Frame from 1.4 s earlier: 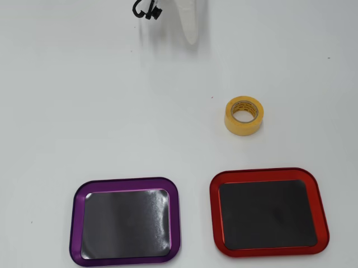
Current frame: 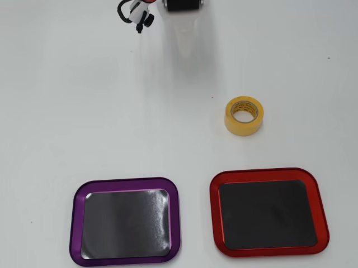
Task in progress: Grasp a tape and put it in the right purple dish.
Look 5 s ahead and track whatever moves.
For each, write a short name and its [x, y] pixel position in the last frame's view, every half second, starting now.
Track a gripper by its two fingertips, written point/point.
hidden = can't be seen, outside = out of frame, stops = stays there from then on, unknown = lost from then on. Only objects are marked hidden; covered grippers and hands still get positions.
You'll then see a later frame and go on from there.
yellow tape roll: [244, 116] [244, 116] [244, 116] [242, 113] [235, 101] [212, 79] [165, 74] [130, 124] [120, 170] [111, 225] [109, 237]
gripper: [185, 43]/[186, 48] [223, 53]/[232, 69] [231, 80]/[242, 98] [234, 88]/[241, 100] [231, 87]/[231, 87] [236, 64]/[236, 64] [151, 75]/[151, 75] [121, 130]/[121, 130] [120, 167]/[120, 167] [120, 162]/[119, 171] [124, 102]/[120, 114]

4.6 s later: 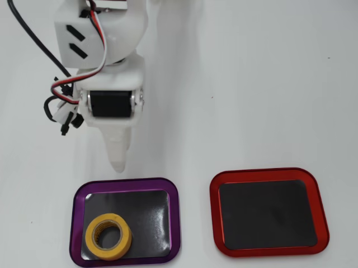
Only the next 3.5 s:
gripper: [121, 157]/[120, 168] [121, 86]/[117, 97] [136, 20]/[134, 30] [163, 14]/[163, 20] [168, 43]/[169, 45] [170, 42]/[170, 45] [171, 39]/[171, 39] [171, 39]/[171, 39]

